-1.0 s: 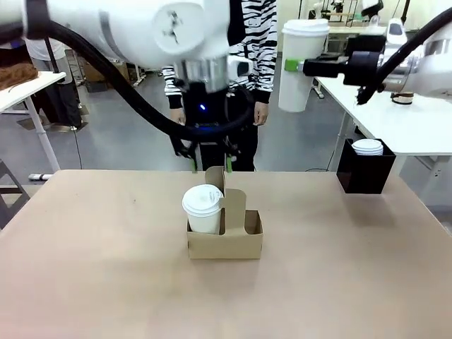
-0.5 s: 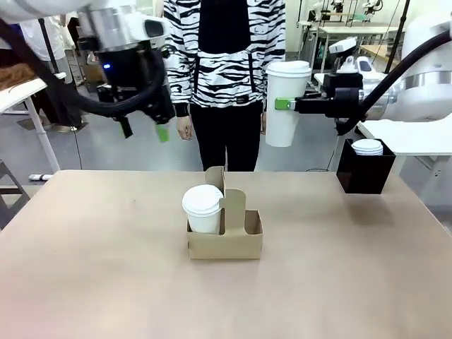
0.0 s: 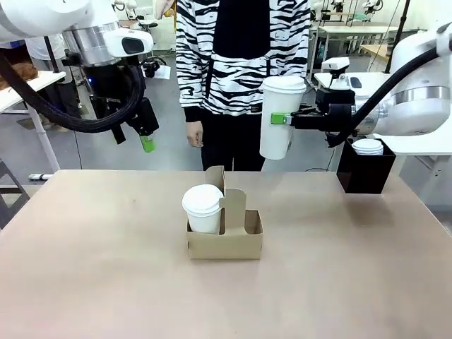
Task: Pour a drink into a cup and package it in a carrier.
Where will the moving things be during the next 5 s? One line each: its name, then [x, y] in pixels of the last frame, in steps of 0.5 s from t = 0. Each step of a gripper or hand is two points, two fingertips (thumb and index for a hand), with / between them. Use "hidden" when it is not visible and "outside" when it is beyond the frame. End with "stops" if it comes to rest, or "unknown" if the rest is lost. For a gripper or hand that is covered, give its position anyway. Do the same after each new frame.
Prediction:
white lidded paper cup: [281, 117] [273, 130] [266, 144] [264, 159] [258, 170] [252, 182] [249, 194] [249, 206] [249, 215] stops
hand on the left: [201, 143]/[198, 147] [199, 157]/[195, 162] [197, 169]/[193, 174] [195, 170]/[190, 176] [200, 169]/[195, 174] [205, 169]/[200, 173] [208, 168]/[203, 172] stops
hand on the right: [285, 144]/[287, 150] [281, 154]/[283, 159] [279, 163]/[281, 167] [283, 165]/[286, 169] [286, 166]/[289, 171] [289, 167]/[292, 172] stops
robot's left gripper: [151, 151]/[125, 142] [145, 152]/[121, 143] [117, 158]/[104, 150] [111, 168]/[105, 157] [115, 165]/[107, 155] stops
robot's right gripper: [266, 112]/[272, 118] [265, 112]/[270, 119] [249, 140]/[260, 153] [246, 152]/[260, 166] [239, 164]/[252, 178] [231, 180]/[244, 193] [232, 191]/[248, 203] [232, 202]/[249, 215] [232, 212]/[249, 227] [236, 205]/[255, 225] [258, 193]/[275, 214]

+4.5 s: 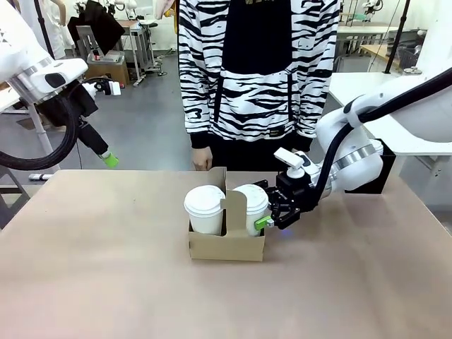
white lidded paper cup: [248, 218] [248, 218] [248, 218] [249, 218] [249, 218] [249, 217] [251, 215] [262, 199] [305, 128] [348, 86] [392, 87]
white lidded paper cup: [206, 218] [206, 218] [206, 218] [206, 218] [206, 218] [207, 217] [208, 215] [223, 199] [288, 133] [344, 92] [386, 90]
brown cardboard cup carrier: [227, 225] [227, 225] [227, 225] [227, 225] [227, 225] [227, 224] [229, 221] [241, 205] [295, 137] [346, 96] [395, 93]
hand on the left: [210, 167]/[206, 171] [210, 167]/[206, 171] [210, 167]/[206, 171] [210, 167]/[206, 171] [210, 168]/[206, 171] [214, 170]/[210, 175] [227, 174]/[221, 182] [249, 164]/[244, 173] [308, 97]/[310, 101] [363, 58]/[368, 58] [409, 61]/[416, 62]
hand on the right: [292, 167]/[295, 172] [292, 168]/[295, 172] [292, 168]/[296, 172] [292, 168]/[295, 172] [291, 168]/[295, 172] [288, 163]/[291, 167] [284, 149]/[285, 154] [281, 137]/[281, 141] [285, 128]/[286, 132] [287, 122]/[288, 126] outside
robot's right gripper: [236, 205]/[255, 225] [258, 193]/[275, 214] [316, 168]/[319, 188] [364, 178]/[358, 193] [370, 180]/[363, 195] stops

